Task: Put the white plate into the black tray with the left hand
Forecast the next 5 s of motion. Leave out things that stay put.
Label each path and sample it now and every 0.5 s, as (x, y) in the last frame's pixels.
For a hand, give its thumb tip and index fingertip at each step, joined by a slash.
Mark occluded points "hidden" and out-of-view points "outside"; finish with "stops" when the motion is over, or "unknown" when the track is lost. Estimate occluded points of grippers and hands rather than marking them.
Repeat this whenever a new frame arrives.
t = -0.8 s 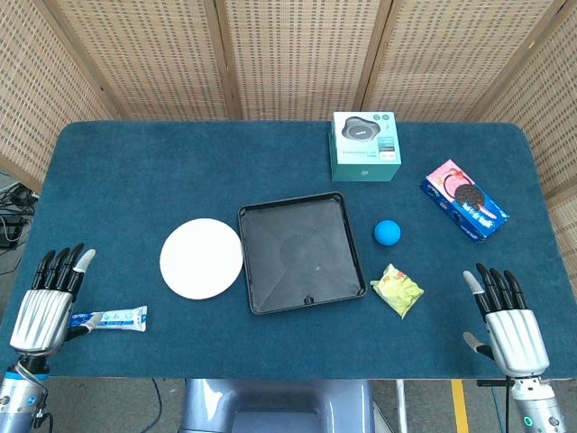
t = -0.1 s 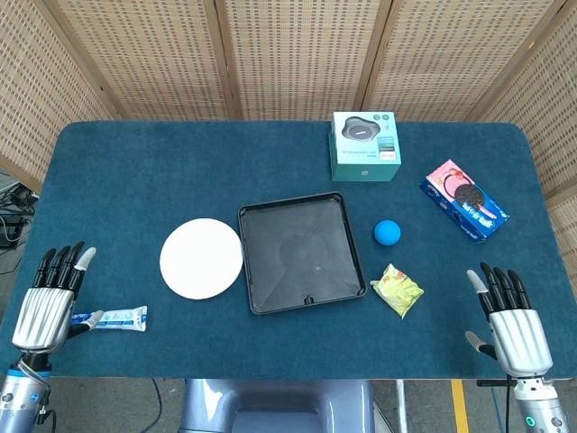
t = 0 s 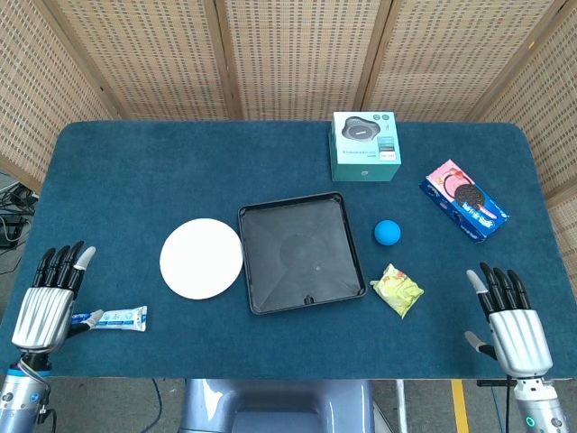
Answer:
white round plate: (201, 259) (201, 259) (201, 259) (201, 259) (201, 259) (201, 259) (202, 257) (204, 254) (204, 252) (204, 243) (213, 225)
left robot hand: (102, 311)/(94, 248) (121, 301)/(122, 252) (140, 294)/(149, 257) (158, 296)/(168, 264) (167, 296)/(178, 267) (175, 294)/(184, 267) (180, 290)/(188, 266) (183, 287)/(191, 266) (184, 285)/(191, 266) (186, 274)/(192, 255) (197, 253)/(203, 235)
right robot hand: (466, 333)/(469, 272) (468, 332)/(472, 270) (470, 331)/(476, 269) (472, 330)/(480, 268) (475, 330)/(484, 267) (478, 328)/(490, 265) (480, 327)/(494, 264) (481, 327)/(494, 264) (481, 327)/(495, 264) stops

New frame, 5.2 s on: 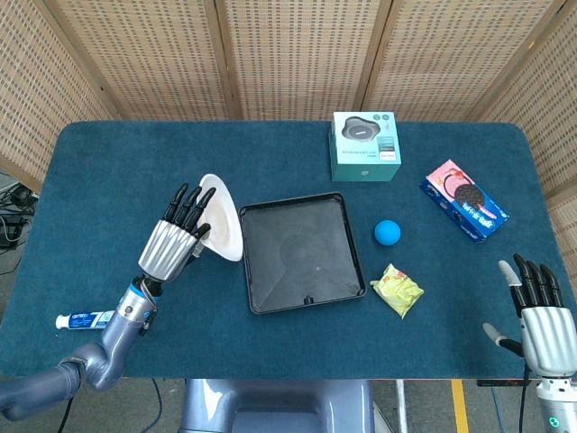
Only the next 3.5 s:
white round plate: (219, 217) (254, 206) (286, 222) (300, 235) (305, 242) stops
left robot hand: (204, 244)/(209, 226) (226, 243)/(233, 225) (259, 255)/(269, 238) (277, 265)/(287, 249) (282, 270)/(297, 249) (278, 270)/(302, 236) (237, 276)/(259, 230) (156, 299)/(163, 243)
right robot hand: (485, 325)/(501, 262) (490, 322)/(509, 259) (498, 319)/(519, 256) (504, 316)/(527, 253) (506, 316)/(530, 253) (504, 316)/(528, 253) (497, 319)/(518, 256) (485, 324)/(499, 262)

